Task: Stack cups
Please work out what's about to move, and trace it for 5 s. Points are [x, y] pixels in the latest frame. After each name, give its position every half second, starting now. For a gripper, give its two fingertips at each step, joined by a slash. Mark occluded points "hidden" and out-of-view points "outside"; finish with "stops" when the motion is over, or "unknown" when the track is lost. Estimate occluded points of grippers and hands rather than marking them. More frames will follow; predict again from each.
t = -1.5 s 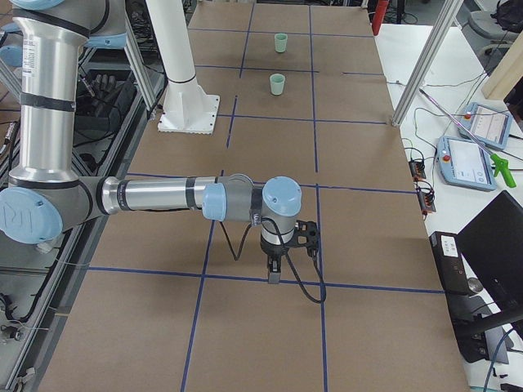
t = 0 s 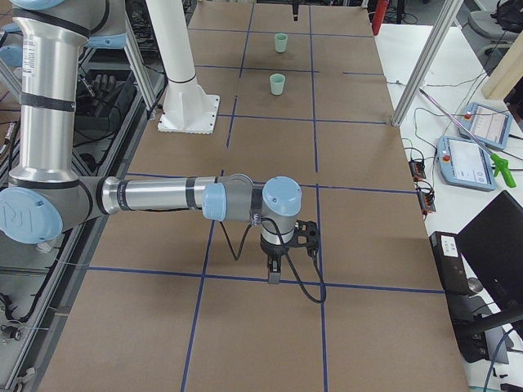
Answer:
light green cup: [280, 42] [280, 42] [280, 42] [281, 42] [283, 40] [285, 39] [288, 51] [288, 61] [282, 66] [280, 68] [278, 73]
right gripper: [295, 21]/[295, 18] [289, 28]/[289, 25] [283, 34]/[283, 31] [281, 37]/[281, 34] [283, 35]/[283, 32] [284, 33]/[284, 31] [287, 44]/[287, 43] [286, 54]/[286, 52] [280, 59]/[280, 57] stops

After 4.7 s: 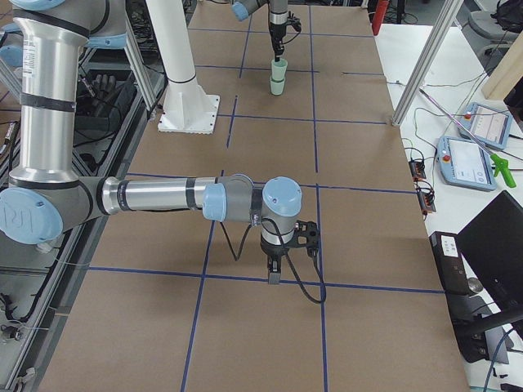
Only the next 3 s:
light green cup: [279, 69] [278, 75] [278, 81] stops
right gripper: [277, 62]/[276, 60] [280, 62]/[277, 57] [283, 61]/[278, 52] [287, 43]/[286, 37] outside outside outside

